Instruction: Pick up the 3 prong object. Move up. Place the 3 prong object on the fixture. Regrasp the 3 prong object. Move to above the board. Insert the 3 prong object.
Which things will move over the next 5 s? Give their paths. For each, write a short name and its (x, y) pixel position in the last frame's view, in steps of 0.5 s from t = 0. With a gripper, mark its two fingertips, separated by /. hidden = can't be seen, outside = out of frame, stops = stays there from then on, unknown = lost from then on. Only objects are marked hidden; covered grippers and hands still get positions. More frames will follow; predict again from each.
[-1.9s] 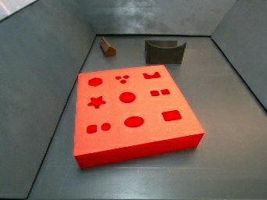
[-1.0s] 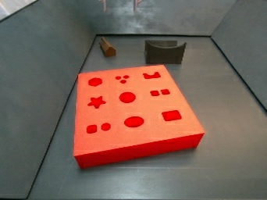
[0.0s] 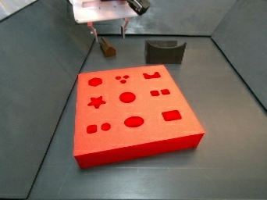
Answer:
brown three-prong object: (108, 47) (108, 47) (109, 47) (110, 47) (111, 46) (112, 41) (111, 30) (111, 18) (110, 7) (112, 1) (121, 1)
gripper: (123, 39)/(100, 42) (124, 48)/(102, 52) (124, 52)/(103, 55) (118, 51)/(109, 53) (118, 51)/(109, 53) (119, 46)/(109, 47) (118, 35)/(108, 37) (118, 24)/(107, 25) (117, 11)/(106, 13) (118, 1)/(106, 3) (130, 4)/(117, 4)

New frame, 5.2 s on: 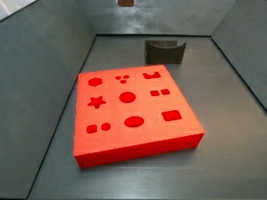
brown three-prong object: (126, 2) (136, 2) (148, 2) (163, 2) (169, 4) (166, 24) (166, 39) (166, 43) stops
gripper: (134, 5)/(121, 5) (144, 6)/(131, 6) (156, 6)/(142, 6) (171, 6)/(158, 6) (178, 6)/(165, 6) (174, 30)/(162, 30) (173, 45)/(162, 45) (178, 47)/(157, 46) (184, 33)/(158, 32) (187, 14)/(159, 13) (192, 2)/outside

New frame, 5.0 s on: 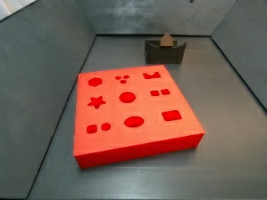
gripper: (192, 2)/outside (191, 2)/outside (189, 2)/outside outside outside outside outside outside outside (180, 13)/(153, 12) (177, 30)/(152, 30)

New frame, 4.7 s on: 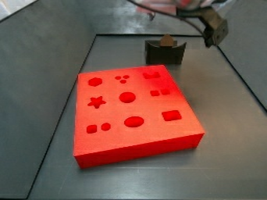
brown three-prong object: (166, 44) (166, 44) hidden hidden (166, 23) (165, 9) (164, 0) hidden hidden hidden hidden
gripper: (179, 20)/(153, 20) (177, 35)/(152, 35) (176, 45)/(152, 45) (169, 43)/(159, 42) (170, 27)/(159, 26) (171, 9)/(158, 8) outside outside outside outside outside

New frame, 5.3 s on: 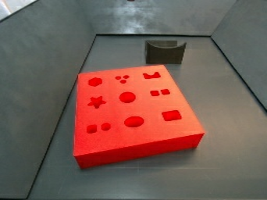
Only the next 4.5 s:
brown three-prong object: (131, 0) (121, 1) (125, 16) (130, 30) (126, 46) (116, 53) (117, 57) (122, 58) (122, 59) (123, 60)
gripper: outside outside (136, 3)/outside (142, 33)/(126, 27) (138, 46)/(125, 40) (123, 56)/(113, 51) (125, 59)/(115, 54) (130, 60)/(119, 55) (130, 62)/(120, 57) (131, 65)/(120, 60)

